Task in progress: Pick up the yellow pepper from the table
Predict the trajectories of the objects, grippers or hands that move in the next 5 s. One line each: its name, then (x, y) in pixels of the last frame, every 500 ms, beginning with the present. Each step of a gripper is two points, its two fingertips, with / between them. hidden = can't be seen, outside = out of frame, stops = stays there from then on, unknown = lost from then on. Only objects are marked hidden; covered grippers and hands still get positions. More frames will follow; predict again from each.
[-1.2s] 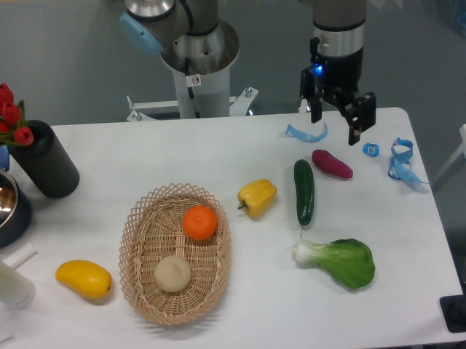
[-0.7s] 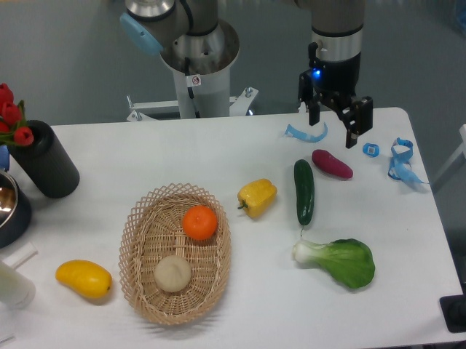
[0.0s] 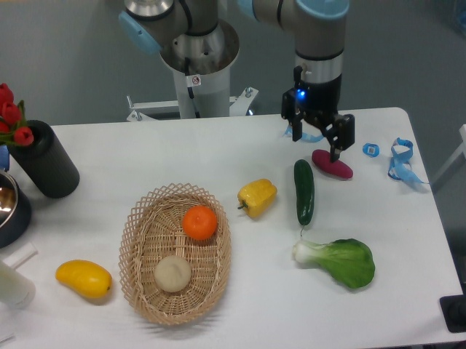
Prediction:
yellow bell pepper: (257, 198) (257, 198) (257, 198) (257, 198) (257, 198) (257, 198) (256, 197) (253, 196) (257, 200) (268, 214) (287, 228)
gripper: (333, 158)/(298, 139) (303, 178)/(270, 157) (290, 187)/(259, 166) (276, 199)/(247, 176) (272, 202)/(244, 178) (269, 201)/(242, 177) (265, 202)/(240, 176) (261, 202)/(242, 182) (259, 199)/(249, 189) (273, 218)/(260, 208) (296, 234)/(278, 226)

